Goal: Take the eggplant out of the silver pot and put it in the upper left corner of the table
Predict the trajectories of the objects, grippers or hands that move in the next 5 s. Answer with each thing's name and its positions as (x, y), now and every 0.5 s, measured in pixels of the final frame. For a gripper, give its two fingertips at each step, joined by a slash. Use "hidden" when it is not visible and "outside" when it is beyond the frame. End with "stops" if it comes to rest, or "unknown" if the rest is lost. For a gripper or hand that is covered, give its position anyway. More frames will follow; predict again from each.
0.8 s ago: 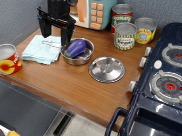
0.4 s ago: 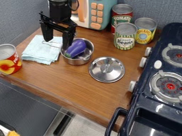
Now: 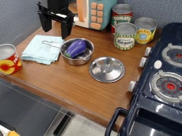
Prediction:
purple toy eggplant: (76, 49) (76, 49) (76, 49) (76, 49) (75, 49) (75, 49) (75, 49) (73, 49) (68, 40) (62, 32) (56, 24)
black robot gripper: (47, 31)/(65, 38) (51, 27)/(67, 35) (56, 33)/(72, 40) (61, 41)/(77, 46) (63, 43)/(79, 47) (66, 46)/(82, 50) (67, 48)/(81, 53) (66, 48)/(79, 53) (60, 40)/(73, 44) (54, 31)/(68, 34) (49, 23)/(62, 25)

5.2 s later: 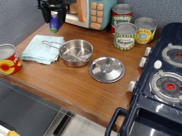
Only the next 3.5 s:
purple toy eggplant: (55, 23) (50, 27) (50, 28) (53, 29) (55, 30) stops
black robot gripper: (47, 23)/(61, 25) (43, 25)/(57, 29) (43, 27)/(57, 31) (42, 27)/(59, 32) (41, 24)/(59, 26) (46, 33)/(64, 38) (51, 43)/(69, 51) (57, 53)/(74, 63)

